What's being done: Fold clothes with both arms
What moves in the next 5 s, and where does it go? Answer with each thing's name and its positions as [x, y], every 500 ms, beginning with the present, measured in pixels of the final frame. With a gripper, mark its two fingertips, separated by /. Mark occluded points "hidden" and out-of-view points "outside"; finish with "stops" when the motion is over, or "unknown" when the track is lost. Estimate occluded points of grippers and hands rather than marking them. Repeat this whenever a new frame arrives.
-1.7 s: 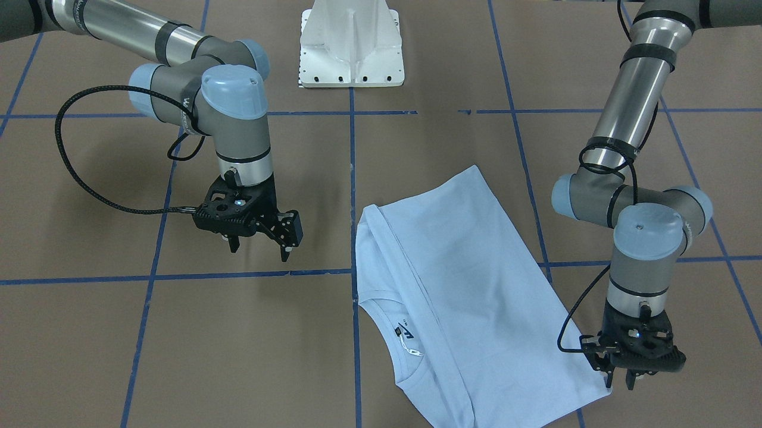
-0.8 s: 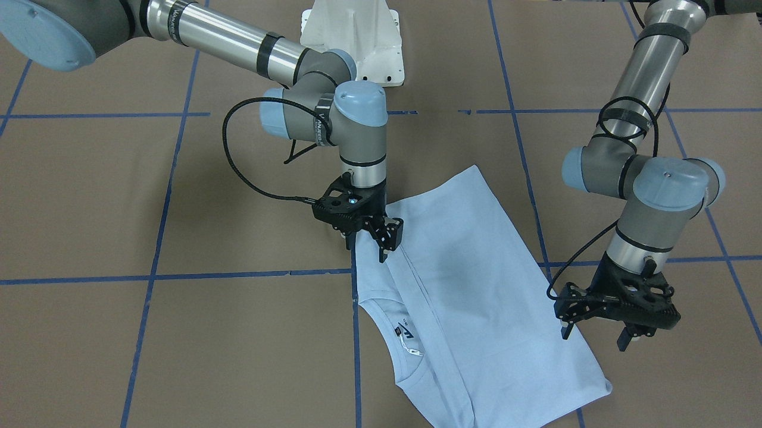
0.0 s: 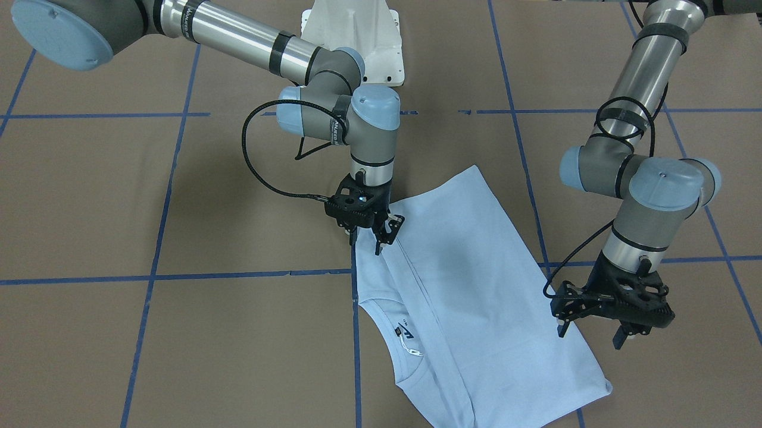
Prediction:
light blue T-shirt: [473, 309] [473, 309] [458, 298] [415, 263] [371, 229] [362, 220] [360, 217] stops
robot's left gripper: [613, 345]/[562, 334] [613, 345]/[562, 334] [613, 345]/[562, 333] [612, 345]/[561, 333] [611, 344]/[560, 333] [611, 344]/[559, 333] [610, 344]/[559, 333] [608, 343]/[557, 332] [596, 339]/[547, 328] stops
robot's right gripper: [378, 253]/[354, 244] [376, 252]/[353, 244] [365, 249]/[365, 249] [340, 224]/[339, 224] [298, 144]/[297, 144] [287, 128]/[282, 127] [304, 119]/[270, 120] [313, 100]/[281, 106] [312, 108]/[288, 113] [320, 113]/[298, 118] [315, 115]/[302, 118]

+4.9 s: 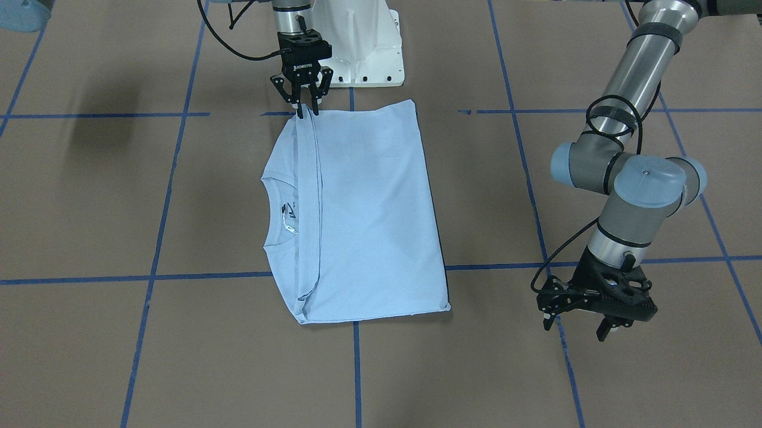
robot's left gripper: [596, 337]/[547, 327] [597, 337]/[548, 327] [597, 337]/[548, 327] [597, 337]/[547, 327] [597, 336]/[548, 326] [597, 336]/[547, 325] [593, 335]/[544, 324] [539, 274]/[496, 263] [453, 152]/[418, 143] [414, 110]/[390, 108] [411, 110]/[390, 111]
robot's right gripper: [317, 115]/[300, 119] [315, 114]/[302, 117] [314, 113]/[302, 116] [308, 115]/[308, 115] [299, 115]/[299, 115] [274, 117]/[274, 117] [280, 115]/[272, 115] [309, 104]/[280, 106] [302, 117]/[273, 117] [299, 124]/[271, 123] [299, 126]/[271, 125]

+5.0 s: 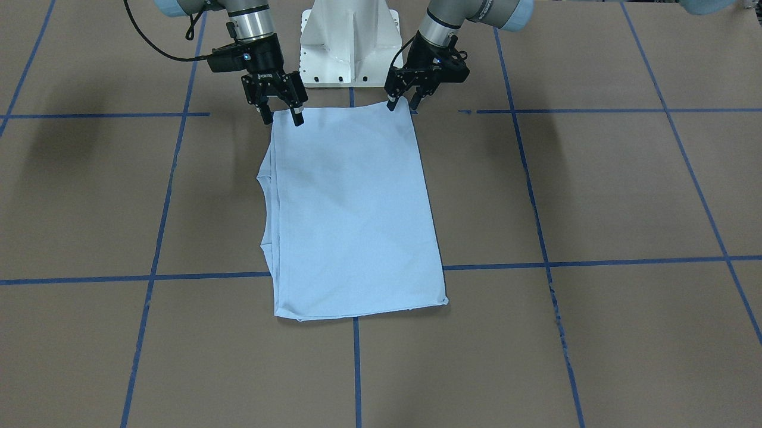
robot's left gripper: [411, 110]/[390, 111] [410, 108]/[389, 109] [409, 107]/[389, 107] [406, 109]/[392, 110] [399, 110]/[398, 110] stops
robot's right gripper: [299, 126]/[271, 125] [299, 128]/[271, 126] [299, 129]/[271, 127] [299, 129]/[271, 126] [298, 130]/[271, 128] [300, 126]/[276, 120] [311, 118]/[290, 109] [309, 122]/[288, 113] [307, 126]/[290, 117] [303, 128]/[295, 123] [301, 124]/[300, 123]

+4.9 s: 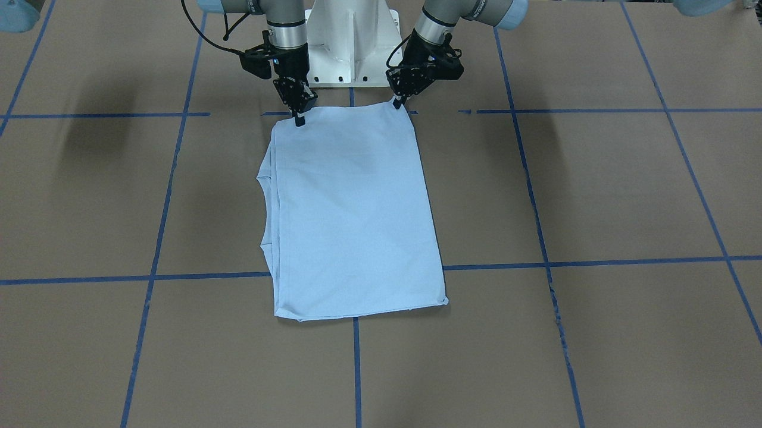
light blue T-shirt: [352, 212] [351, 189] [351, 166] [351, 165] [353, 185] [355, 206] stops
robot's left gripper: [396, 109]/[396, 109] [390, 77]/[389, 77] [394, 29]/[393, 29] [404, 80]/[403, 79] [419, 170]/[418, 170] [430, 215]/[429, 215] [430, 219]/[428, 219] [448, 218]/[411, 216] stops
robot's right gripper: [300, 126]/[299, 125] [301, 95]/[300, 95] [296, 63]/[295, 63] [296, 104]/[295, 103] [308, 170]/[307, 169] [311, 208]/[309, 207] [310, 221]/[308, 220] [332, 221]/[300, 211] [345, 201]/[306, 199] [332, 220]/[291, 217] [300, 258]/[256, 252]

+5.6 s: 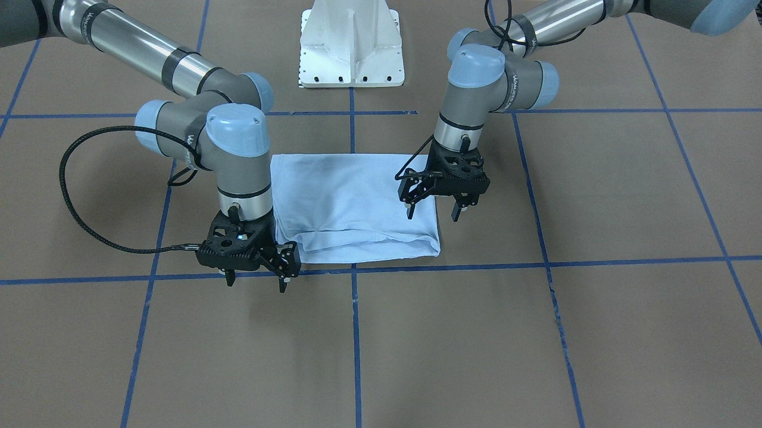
robot's left gripper: [452, 220]/[411, 218] [444, 223]/[404, 221] [445, 236]/[405, 236] [477, 280]/[435, 282] [489, 299]/[443, 297] [491, 299]/[446, 296] [496, 297]/[452, 294] [498, 295]/[453, 292] [499, 290]/[454, 287] [494, 285]/[448, 280] [510, 242]/[461, 234]
robot's right gripper: [282, 289]/[234, 284] [285, 285]/[237, 281] [284, 285]/[236, 281] [288, 281]/[241, 278] [325, 237]/[282, 232] [316, 228]/[288, 223] [307, 235]/[287, 231] [293, 239]/[293, 239] [276, 267]/[276, 267] [260, 297]/[249, 294] [212, 289]/[160, 285]

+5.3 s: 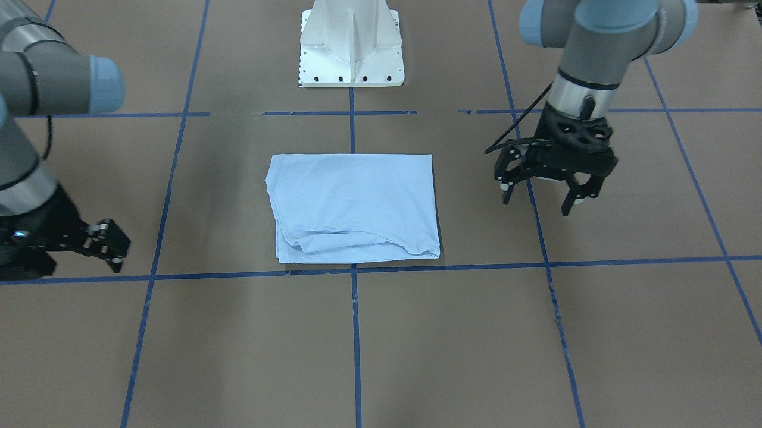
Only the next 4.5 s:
robot's left gripper: [562, 214]/[509, 203] [760, 182]/[694, 167] outside outside outside outside stops
robot's right gripper: [120, 269]/[58, 271] outside outside outside outside stops

